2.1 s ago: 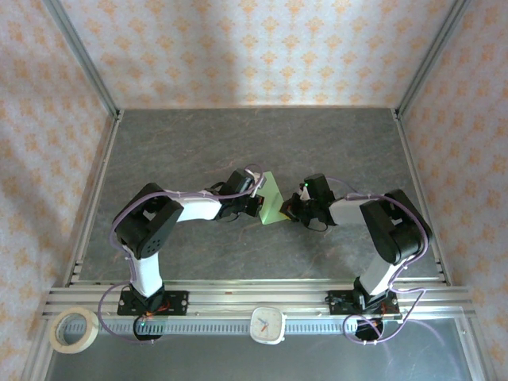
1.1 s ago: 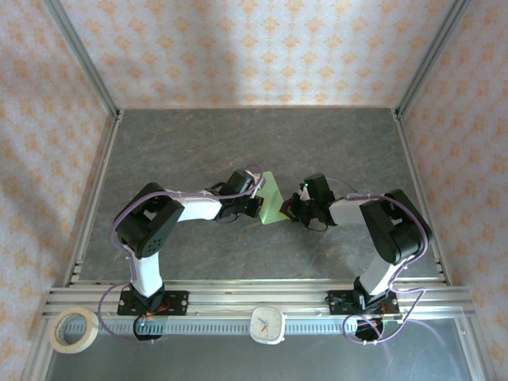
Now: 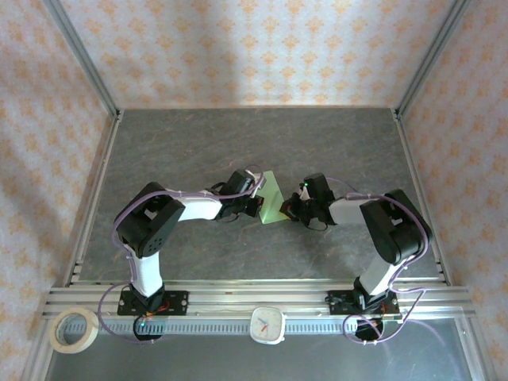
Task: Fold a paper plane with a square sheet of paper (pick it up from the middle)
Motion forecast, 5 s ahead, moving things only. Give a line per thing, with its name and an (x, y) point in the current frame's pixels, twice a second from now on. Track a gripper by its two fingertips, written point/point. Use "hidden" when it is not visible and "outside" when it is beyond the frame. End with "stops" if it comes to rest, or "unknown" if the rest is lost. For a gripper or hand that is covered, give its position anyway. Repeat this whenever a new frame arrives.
robot's left gripper: (260, 204)/(260, 204) (261, 204)/(261, 204) (261, 204)/(261, 204) (262, 203)/(262, 203) (263, 203)/(263, 203) (263, 203)/(263, 203) (263, 203)/(263, 203) (263, 203)/(263, 203) (263, 203)/(264, 203) (258, 201)/(266, 203) (271, 202)/(272, 202)
robot's right gripper: (280, 211)/(280, 211) (271, 198)/(271, 198) (266, 201)/(266, 202) (270, 206)/(270, 206) (274, 199)/(274, 199) (279, 193)/(279, 193) (281, 193)/(281, 193) (276, 192)/(276, 192) (273, 205)/(273, 205) stops

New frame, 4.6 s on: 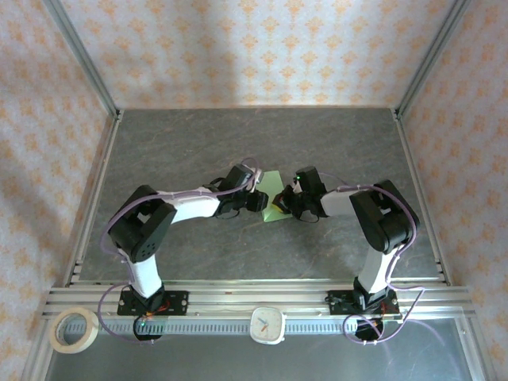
robot's left gripper: (256, 198)/(265, 201) (273, 206)/(273, 206) (273, 213)/(273, 213) (270, 218)/(270, 218) (268, 220)/(268, 220) (267, 218)/(267, 218) (267, 218)/(267, 218) (263, 222)/(263, 222) (268, 214)/(269, 214) (265, 216)/(265, 216) (265, 217)/(265, 217)

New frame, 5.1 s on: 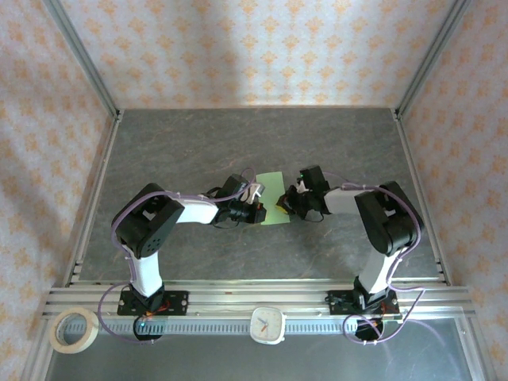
robot's left gripper: (265, 217)/(265, 217) (264, 217)/(265, 217) (264, 217)/(264, 217) (264, 217)/(264, 217) (264, 217)/(264, 217) (263, 217)/(263, 217) (270, 211)/(270, 211) (277, 213)/(277, 213) (268, 223)/(268, 223) (265, 222)/(265, 222) (272, 209)/(273, 209)
robot's right gripper: (277, 206)/(277, 206) (285, 199)/(285, 199) (274, 201)/(274, 201) (284, 196)/(284, 196) (285, 189)/(285, 189) (277, 203)/(277, 203) stops

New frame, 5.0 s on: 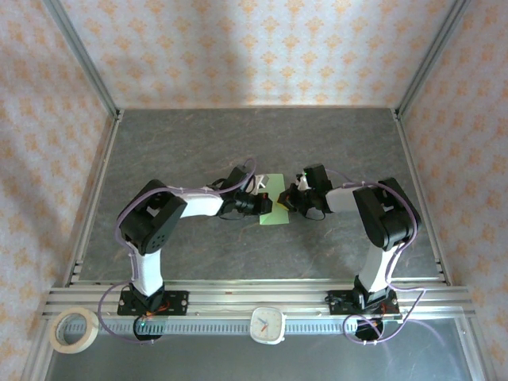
robot's right gripper: (277, 203)/(277, 203) (278, 202)/(279, 202) (272, 209)/(272, 209) (283, 200)/(283, 200) (290, 192)/(291, 193) (282, 211)/(288, 216) (279, 216)/(287, 221) (277, 217)/(284, 222) (272, 213)/(280, 219) (269, 201)/(276, 206) (273, 199)/(275, 201)

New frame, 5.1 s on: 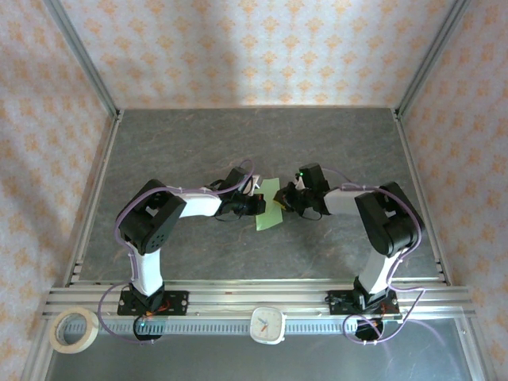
green paper sheet: (268, 203) (269, 203) (276, 203) (276, 197) hidden (291, 206) (269, 212) stops
robot's left gripper: (265, 209)/(265, 209) (263, 211)/(264, 211) (253, 198)/(254, 198) (229, 196)/(230, 196) (189, 198)/(201, 194) (174, 202)/(195, 193) (196, 206)/(207, 203) (227, 207)/(233, 204) (241, 209)/(248, 206) (251, 213)/(258, 210) (256, 218)/(261, 215)
robot's right gripper: (274, 200)/(275, 202) (276, 201)/(276, 201) (283, 202)/(283, 202) (282, 204)/(282, 204) (294, 179)/(295, 179) (282, 205)/(282, 204) (251, 202)/(266, 201) (277, 202)/(277, 202) (278, 208)/(278, 209) stops

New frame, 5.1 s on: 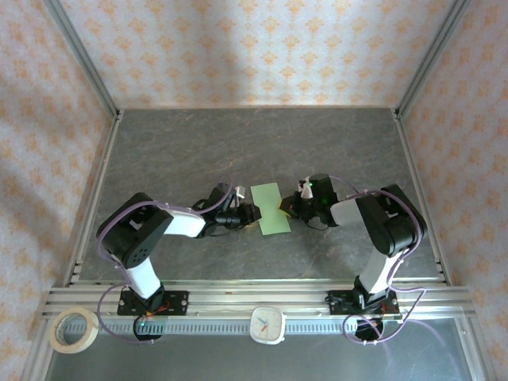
green paper sheet: (271, 210) (271, 208) (269, 208) (267, 208) (266, 208) (265, 208) (265, 208) (265, 209) (265, 209) (265, 207) (261, 202)
robot's left gripper: (257, 218)/(262, 215) (260, 215)/(263, 214) (262, 214)/(262, 214) (258, 213)/(259, 212) (256, 212)/(257, 212) (257, 213)/(257, 212) (257, 213)/(257, 213) (257, 213)/(257, 213) (256, 214)/(256, 214) (253, 214)/(258, 212) (234, 201)/(243, 196)
robot's right gripper: (278, 208)/(278, 208) (278, 208)/(279, 208) (277, 207)/(280, 209) (278, 212)/(284, 213) (262, 233)/(274, 224) (261, 236)/(272, 226) (261, 233)/(269, 225) (262, 230)/(269, 224) (262, 229)/(267, 225) (262, 229)/(262, 229) (254, 219)/(254, 219)

